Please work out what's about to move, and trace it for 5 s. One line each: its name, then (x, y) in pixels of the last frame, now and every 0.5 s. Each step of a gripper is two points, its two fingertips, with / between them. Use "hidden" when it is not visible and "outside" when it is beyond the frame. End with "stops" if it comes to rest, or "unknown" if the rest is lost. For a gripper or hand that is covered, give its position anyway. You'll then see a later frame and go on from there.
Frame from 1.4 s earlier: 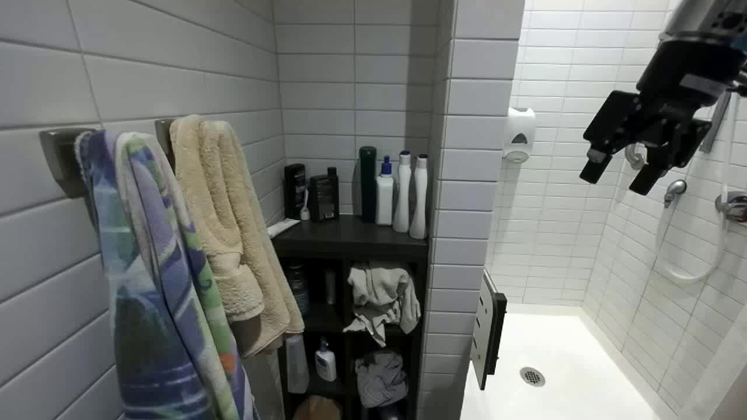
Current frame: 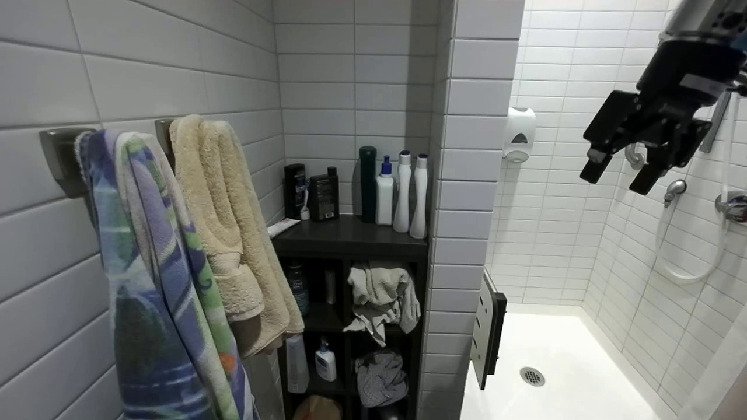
black robot gripper: (587, 180)/(638, 191) (587, 180)/(638, 191) (587, 180)/(638, 191) (587, 180)/(638, 191) (587, 180)/(638, 191) (587, 180)/(638, 191) (587, 180)/(638, 191) (567, 175)/(620, 187) (510, 169)/(565, 180) (446, 179)/(502, 182) (415, 200)/(466, 195)

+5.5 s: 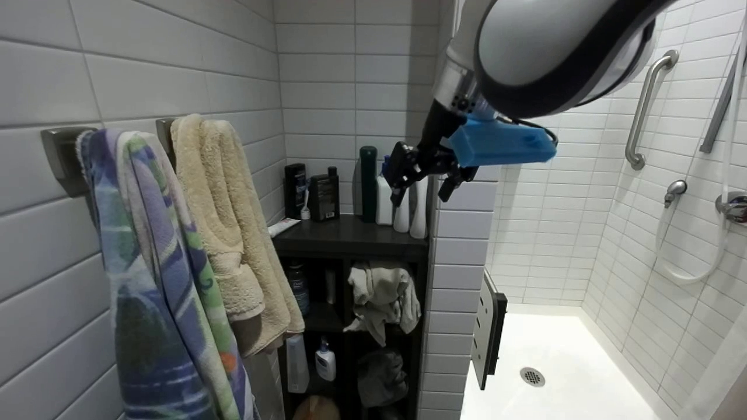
black robot gripper: (394, 205)/(442, 199) (391, 208)/(435, 202) (388, 213)/(430, 206) (375, 192)/(416, 189) (362, 190)/(402, 186) (334, 197)/(374, 193) (329, 195)/(369, 191) (337, 188)/(378, 185) (345, 180)/(386, 179) (353, 182)/(394, 181) (358, 186)/(398, 185)

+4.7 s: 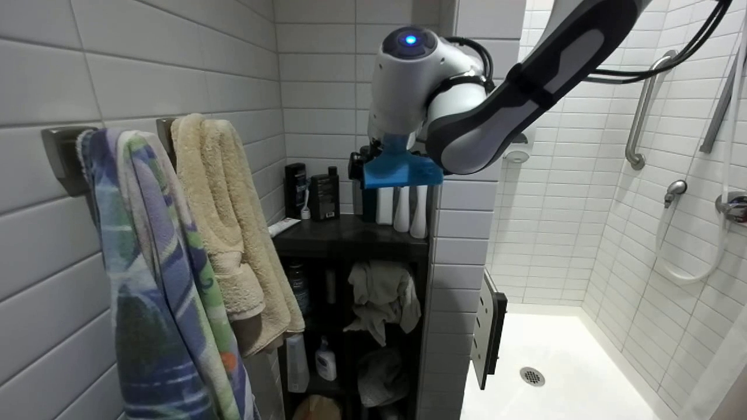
black robot gripper: (357, 184)/(397, 183) (359, 188)/(399, 186) (361, 191)/(402, 189) (357, 194)/(398, 192) (350, 197)/(391, 194) stops

